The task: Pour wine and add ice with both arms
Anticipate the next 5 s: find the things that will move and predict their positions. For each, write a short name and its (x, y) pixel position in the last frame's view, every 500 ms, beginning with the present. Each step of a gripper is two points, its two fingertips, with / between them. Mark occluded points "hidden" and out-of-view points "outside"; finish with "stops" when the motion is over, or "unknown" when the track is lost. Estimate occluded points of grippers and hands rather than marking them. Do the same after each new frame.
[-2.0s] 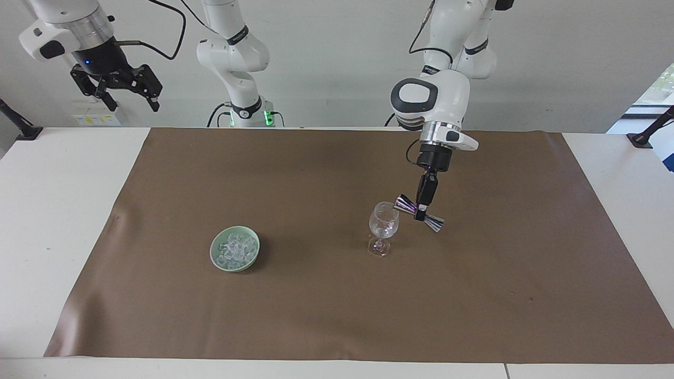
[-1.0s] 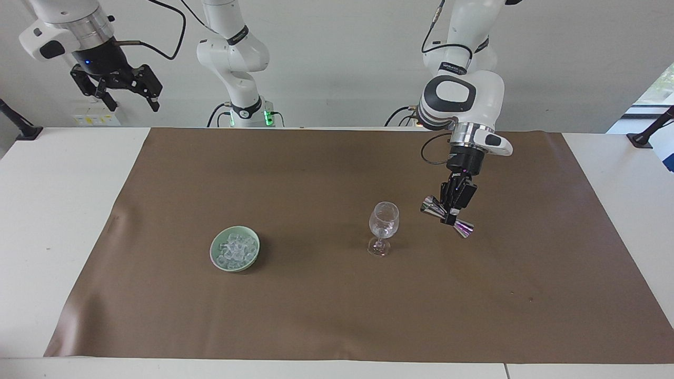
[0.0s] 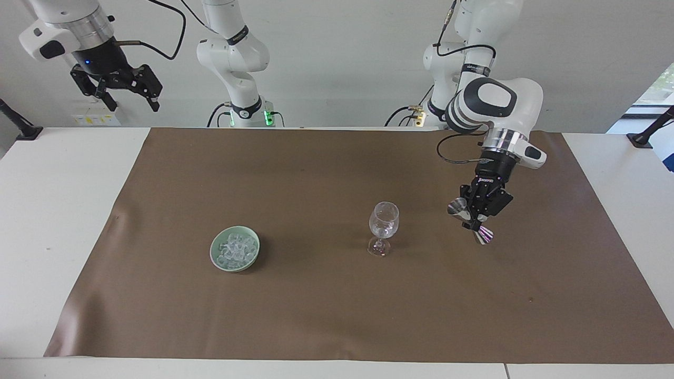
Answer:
metal jigger: (471, 221) (474, 218) (473, 215) (483, 214) (495, 219) (493, 224) stops
robot's left gripper: (476, 230)/(469, 228) (477, 228)/(469, 224) (475, 227)/(467, 223) (485, 225)/(478, 220) (496, 229)/(489, 224) (492, 234)/(485, 230) stops
robot's right gripper: (115, 108)/(155, 109) (115, 108)/(155, 109) (115, 108)/(155, 109) (118, 109)/(158, 109) (131, 116)/(171, 116) (182, 174)/(217, 173) (202, 216)/(234, 216) (208, 230)/(240, 229) (211, 235)/(243, 235) (218, 244)/(245, 244) (222, 247)/(244, 247)

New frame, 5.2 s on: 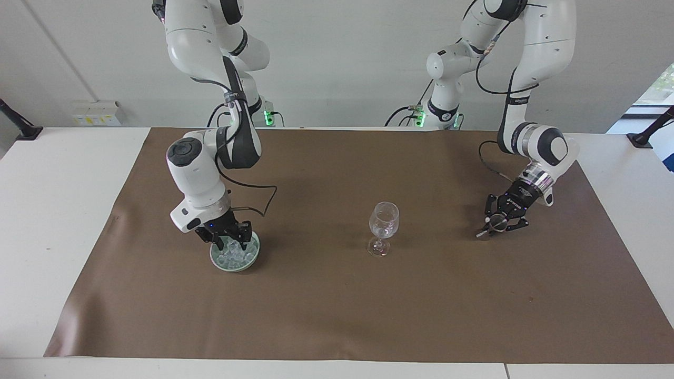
clear ice cube: (232, 247) (232, 247) (232, 247) (232, 247) (232, 248) (231, 248) (223, 240) (237, 229) (280, 217) (328, 200) (365, 193)
robot's left gripper: (491, 236)/(485, 231) (492, 236)/(486, 231) (496, 237)/(488, 230) (496, 237)/(487, 230) (501, 240)/(482, 225) (505, 240)/(480, 221) (512, 237)/(487, 217) (531, 228)/(507, 207) (551, 224)/(528, 203) (572, 220)/(554, 199) (556, 212)/(547, 193)
robot's right gripper: (222, 248)/(244, 248) (224, 249)/(241, 249) (225, 249)/(240, 249) (227, 249)/(238, 249) (227, 249)/(238, 249) (226, 250)/(237, 250) (219, 243)/(230, 243) (236, 228)/(247, 229) (303, 209)/(315, 210) (345, 193)/(358, 193) (360, 196)/(373, 197)

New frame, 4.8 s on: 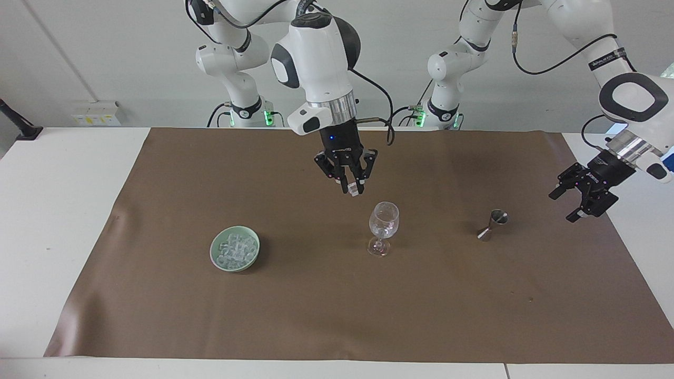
clear ice cube: (353, 189) (378, 196) (383, 198) (383, 208) (383, 208) (387, 209) (387, 211) (386, 212) (385, 221) stops
robot's left gripper: (565, 218)/(551, 198) (550, 205)/(550, 189) (532, 188)/(551, 178) (525, 170)/(554, 164) (512, 153)/(545, 151) (499, 151)/(533, 150) (518, 153)/(554, 155) (523, 156)/(560, 158) (511, 150)/(548, 153) stops
robot's right gripper: (349, 193)/(362, 193) (374, 198)/(387, 199) (377, 201)/(389, 203) (378, 209)/(390, 211) (381, 211)/(394, 212) (383, 212)/(395, 214) (381, 214)/(393, 216) (381, 214)/(393, 216) (380, 214)/(394, 216) (379, 213)/(394, 215) (368, 209)/(383, 212)

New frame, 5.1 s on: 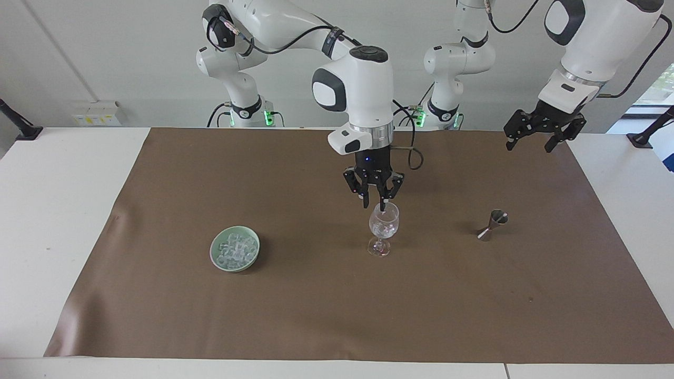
robot's left gripper: (511, 148)/(547, 150) (517, 139)/(554, 140) stops
robot's right gripper: (366, 206)/(382, 209) (323, 195)/(339, 197) (262, 194)/(280, 195) (214, 180)/(240, 181) (164, 165)/(204, 165) (124, 123)/(164, 122) (125, 123)/(165, 121) (128, 121)/(168, 122) (123, 124)/(163, 126) stops

